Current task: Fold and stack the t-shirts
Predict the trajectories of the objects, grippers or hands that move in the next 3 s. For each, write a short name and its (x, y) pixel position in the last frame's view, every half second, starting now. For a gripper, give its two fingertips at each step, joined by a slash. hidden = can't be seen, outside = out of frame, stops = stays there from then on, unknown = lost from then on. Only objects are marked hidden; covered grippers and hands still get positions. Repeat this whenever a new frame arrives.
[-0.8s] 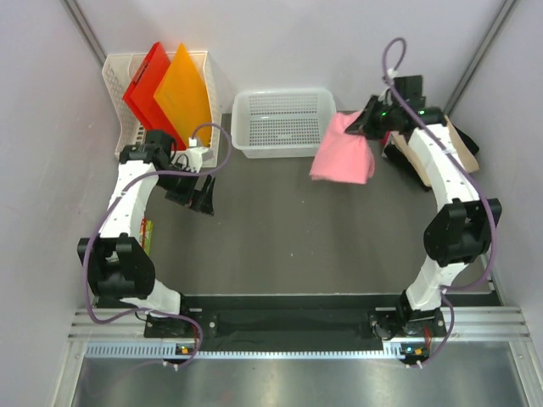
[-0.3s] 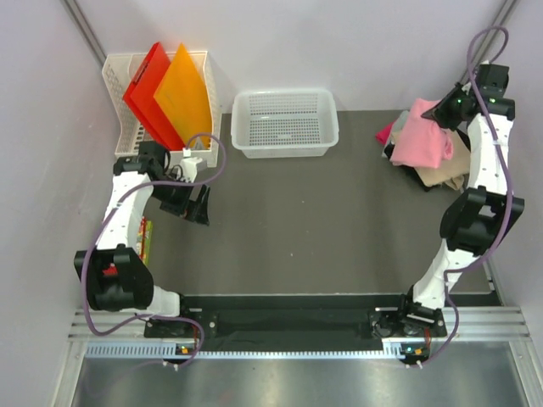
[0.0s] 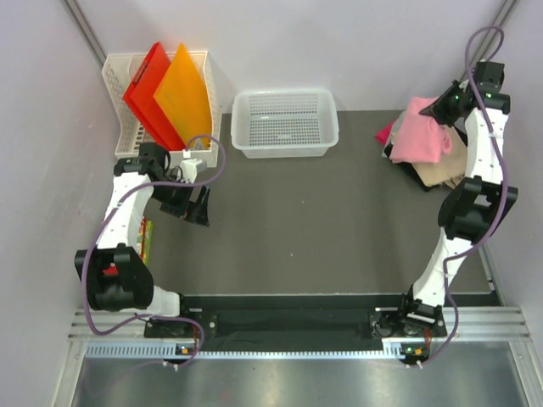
pink folded t-shirt: (420, 133) (425, 138) (428, 141) (428, 141) (425, 148) (428, 146) (428, 150)
robot's left gripper: (187, 217)/(209, 224) (188, 218)/(209, 224) (189, 219)/(210, 225) (190, 221)/(211, 226) (184, 221)/(207, 227) (180, 218)/(203, 225) (174, 201)/(199, 209)
robot's right gripper: (422, 114)/(423, 115) (438, 115)/(439, 117) (454, 134)/(476, 154) (449, 107)/(474, 130) (421, 136)/(442, 155) (423, 105)/(447, 124) (358, 143)/(392, 148)

